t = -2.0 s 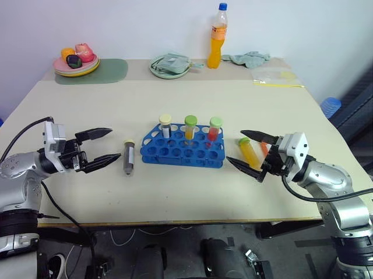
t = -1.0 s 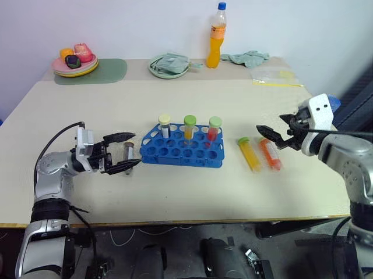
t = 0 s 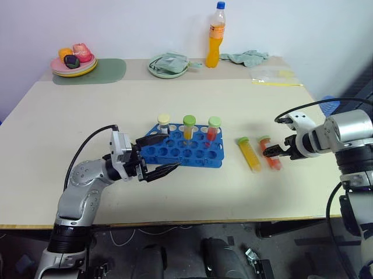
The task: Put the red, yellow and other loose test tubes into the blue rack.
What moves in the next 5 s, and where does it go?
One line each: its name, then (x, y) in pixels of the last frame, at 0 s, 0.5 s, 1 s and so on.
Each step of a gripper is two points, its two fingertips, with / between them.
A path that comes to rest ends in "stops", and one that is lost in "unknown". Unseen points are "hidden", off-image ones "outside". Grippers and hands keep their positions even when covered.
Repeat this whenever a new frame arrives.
red test tube with light green cap: (270, 153) (273, 153) (279, 131) (258, 115) (207, 127) (207, 134) (208, 137) (209, 141) (212, 149) stops
left gripper: (170, 135)/(181, 163) (170, 135)/(181, 162) (170, 135)/(181, 162) (157, 124)/(167, 148) (145, 123)/(153, 148) (143, 125)/(152, 150) (143, 127)/(152, 152) (143, 127)/(152, 153) (147, 125)/(156, 151) (156, 125)/(166, 150) (157, 131)/(167, 155)
right gripper: (282, 149)/(263, 153) (276, 151)/(266, 154) (283, 134)/(273, 134) (264, 116)/(248, 117) (213, 126)/(199, 130) (214, 133)/(200, 136) (214, 135)/(202, 139) (218, 137)/(204, 143) (231, 138)/(210, 158) (256, 135)/(235, 146) (255, 141)/(235, 145)

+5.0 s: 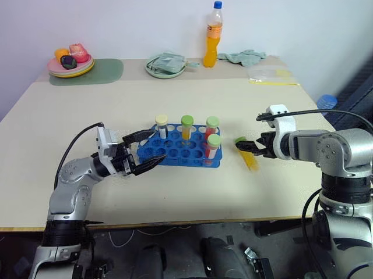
yellow test tube with green cap: (247, 153) (247, 153) (246, 152) (236, 126) (218, 90) (181, 113) (181, 130) (178, 135) (176, 140) (180, 138) (184, 139)
left gripper: (157, 131)/(167, 155) (155, 129)/(168, 154) (157, 126)/(172, 151) (152, 125)/(166, 150) (143, 125)/(156, 149) (134, 129)/(146, 152) (136, 128)/(149, 151) (136, 131)/(147, 154) (135, 133)/(145, 157) (134, 134)/(145, 158) (136, 132)/(147, 156)
right gripper: (255, 141)/(235, 145) (252, 147)/(231, 151) (249, 147)/(236, 150) (242, 121)/(227, 123) (228, 85)/(209, 85) (188, 105)/(171, 109) (186, 121)/(172, 128) (183, 127)/(170, 133) (181, 132)/(168, 138) (185, 130)/(172, 136) (188, 132)/(176, 138)

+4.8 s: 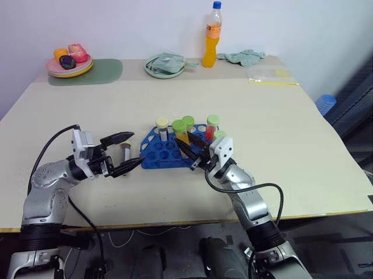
yellow test tube with green cap: (182, 139) (185, 140) (185, 140) (189, 149) (191, 149) (190, 149) (189, 149) (190, 149) (192, 149) stops
dark test tube with cream cap: (125, 159) (125, 159) (124, 159) (124, 159) (125, 159) (125, 159) (124, 159) (125, 158) (127, 158) (117, 137) (146, 130)
left gripper: (135, 133)/(145, 157) (138, 130)/(149, 154) (143, 124)/(156, 149) (146, 123)/(159, 148) (142, 131)/(154, 155) (128, 139)/(120, 145) (126, 149)/(106, 144) (138, 155)/(117, 152) (133, 154)/(123, 153) (123, 135)/(115, 138) (146, 126)/(150, 135)
right gripper: (187, 131)/(174, 137) (190, 133)/(178, 139) (189, 133)/(177, 139) (191, 130)/(170, 149) (209, 131)/(191, 155) (222, 137)/(212, 166) (229, 140)/(223, 172) (228, 139)/(220, 170) (228, 138)/(219, 169) (230, 135)/(220, 165) (234, 136)/(225, 166)

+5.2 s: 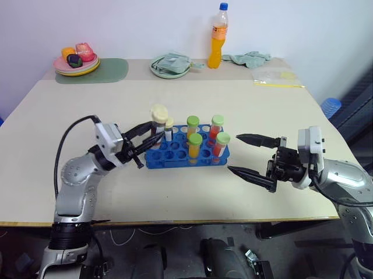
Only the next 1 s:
dark test tube with cream cap: (158, 127) (173, 146) (174, 146)
left gripper: (155, 122)/(164, 133) (171, 141)/(178, 152) (171, 141)/(178, 152)
right gripper: (235, 136)/(227, 166) (244, 135)/(232, 163) (244, 133)/(232, 162)

